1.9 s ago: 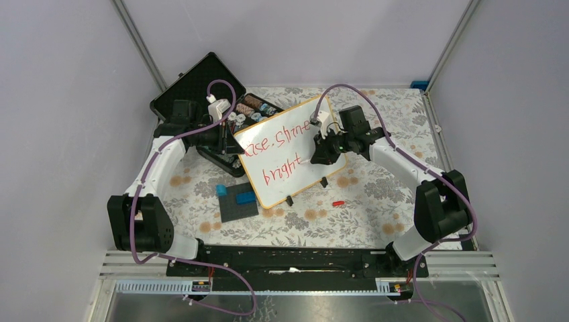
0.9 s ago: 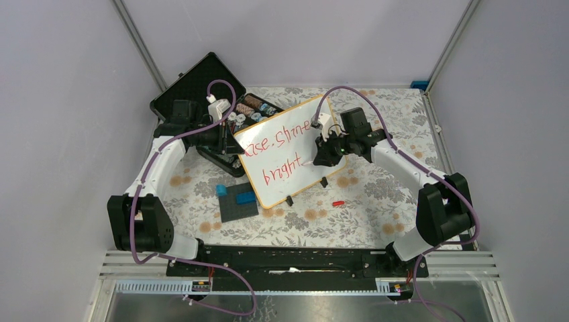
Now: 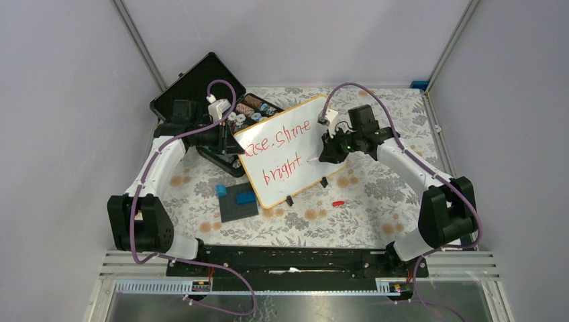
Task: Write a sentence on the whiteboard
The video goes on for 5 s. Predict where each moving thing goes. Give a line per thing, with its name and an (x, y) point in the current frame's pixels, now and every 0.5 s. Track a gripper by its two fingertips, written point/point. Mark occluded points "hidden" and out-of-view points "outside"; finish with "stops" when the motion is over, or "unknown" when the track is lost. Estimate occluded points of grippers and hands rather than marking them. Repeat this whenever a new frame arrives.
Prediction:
white marker pen: (322, 157) (321, 157) (319, 156) (319, 153) (354, 135) (380, 142) (380, 143) (380, 143) (375, 147) (357, 158) (340, 169)
red marker cap: (338, 204) (338, 204) (338, 204) (338, 204) (338, 204) (338, 204) hidden hidden (333, 201) (315, 190) (297, 179)
robot's left gripper: (243, 151)/(244, 151) (243, 151)/(244, 151) (242, 151)/(244, 151) (231, 134)/(245, 138) (257, 116)/(270, 131) (329, 181)/(333, 197) (336, 196)/(339, 208) (336, 201)/(338, 209) (333, 205)/(333, 205) (307, 169)/(308, 170) (292, 177)/(292, 178)
robot's right gripper: (320, 159)/(320, 158) (319, 158)/(320, 157) (318, 159)/(319, 158) (317, 153)/(318, 152) (351, 134)/(352, 134) (377, 142)/(377, 142) (378, 143)/(379, 143) (377, 144)/(378, 144) (377, 143)/(378, 143) (365, 149)/(365, 149) (340, 168)/(340, 168)

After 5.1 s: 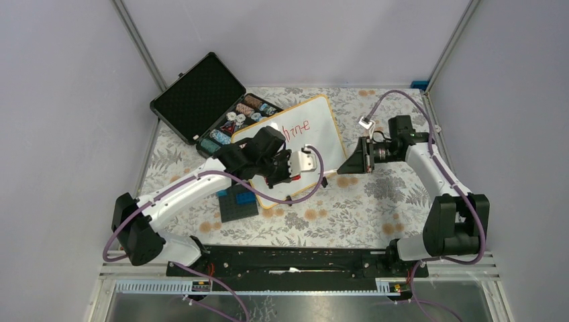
white marker pen: (338, 171) (333, 176) (329, 177) (326, 179) (325, 180) stops
robot's right gripper: (338, 171)/(338, 170) (330, 178)/(330, 177) (326, 179)/(326, 178) (324, 180)/(324, 179) stops

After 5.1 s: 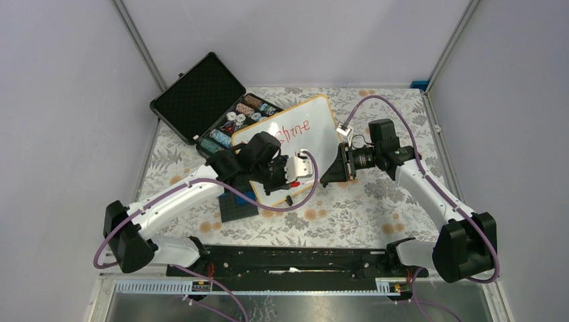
white marker pen: (321, 180) (320, 181) (320, 182) (319, 182) (319, 182) (317, 182) (316, 181) (314, 178) (310, 173) (309, 155) (307, 156)
red marker cap: (294, 184) (296, 184) (295, 185) (294, 186) (294, 187) (295, 187) (298, 185) (298, 181) (294, 176) (295, 156) (293, 157)
robot's left gripper: (289, 185)/(289, 187) (291, 185)/(291, 186) (290, 185)/(290, 186) (288, 187)/(289, 188) (289, 188)/(289, 189) (291, 187)/(291, 188) (295, 185)/(295, 186) (294, 182)/(294, 183) (301, 151)/(305, 170) (273, 132)/(282, 146) (280, 152)/(284, 161)
robot's right gripper: (320, 180)/(320, 179) (319, 181)/(319, 180) (319, 181)/(319, 180) (319, 181)/(319, 180) (318, 182)/(318, 181) (316, 182)/(317, 182) (315, 181)/(315, 180) (311, 178)/(311, 178) (308, 175)/(308, 175) (312, 155)/(312, 155) (310, 155)/(310, 155)

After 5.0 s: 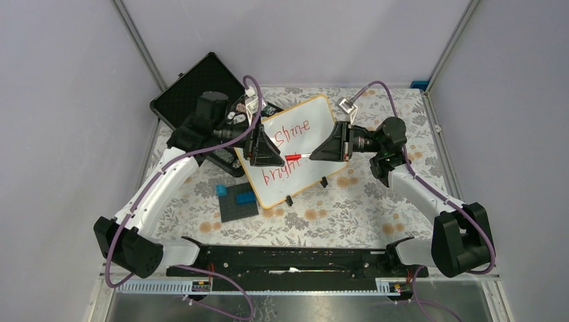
white marker pen: (307, 156) (306, 161) (304, 163) (303, 164) (303, 164) (302, 164) (303, 163) (305, 165) (305, 172) (304, 178) (302, 181)
red marker cap: (293, 157) (291, 163) (289, 165) (289, 165) (289, 166) (289, 166) (288, 166) (287, 168) (287, 175) (288, 180) hidden
robot's left gripper: (281, 152)/(284, 161) (285, 159)/(287, 166) (287, 163)/(288, 166) (289, 165)/(289, 168) (290, 167)/(290, 168) (291, 166)/(291, 167) (290, 168)/(290, 169) (287, 171)/(287, 172) (287, 175)/(287, 176) (290, 182)/(291, 182) (291, 183)/(292, 183)
robot's right gripper: (310, 156)/(309, 156) (306, 161)/(306, 160) (304, 163)/(304, 163) (304, 164)/(303, 163) (303, 164)/(303, 164) (302, 164)/(302, 164) (301, 165)/(301, 164) (318, 156)/(321, 141) (315, 180)/(317, 161) (305, 186)/(305, 169) (301, 187)/(300, 176)

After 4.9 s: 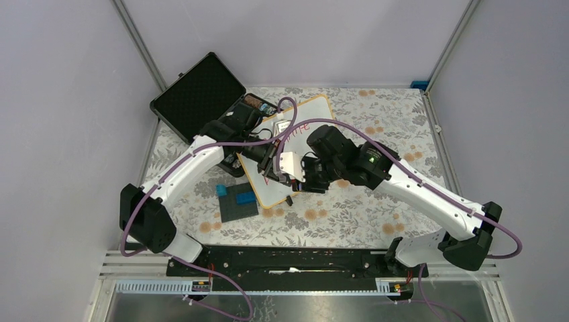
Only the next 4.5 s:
white marker pen: (303, 181) (301, 182) (300, 183) (300, 185) (340, 157) (374, 146) (377, 154) (377, 158) (369, 161) (368, 161)
red marker cap: hidden hidden hidden hidden (340, 133) (364, 131) (371, 142) (372, 147) (363, 148) (363, 149)
robot's left gripper: (291, 183)/(292, 183) (292, 183)/(292, 184) (292, 183)/(292, 184) (280, 165)/(285, 171) (238, 116)/(254, 121) (198, 115)/(220, 114) (197, 137)/(219, 135) (202, 146)/(223, 145) (203, 146)/(223, 145) (199, 134)/(221, 135)
robot's right gripper: (301, 188)/(300, 176) (302, 187)/(301, 178) (303, 182)/(303, 180) (307, 185)/(307, 182) (333, 154)/(334, 152) (368, 143)/(370, 142) (373, 153)/(374, 153) (373, 157)/(376, 157) (369, 157)/(379, 156) (365, 141)/(385, 140)

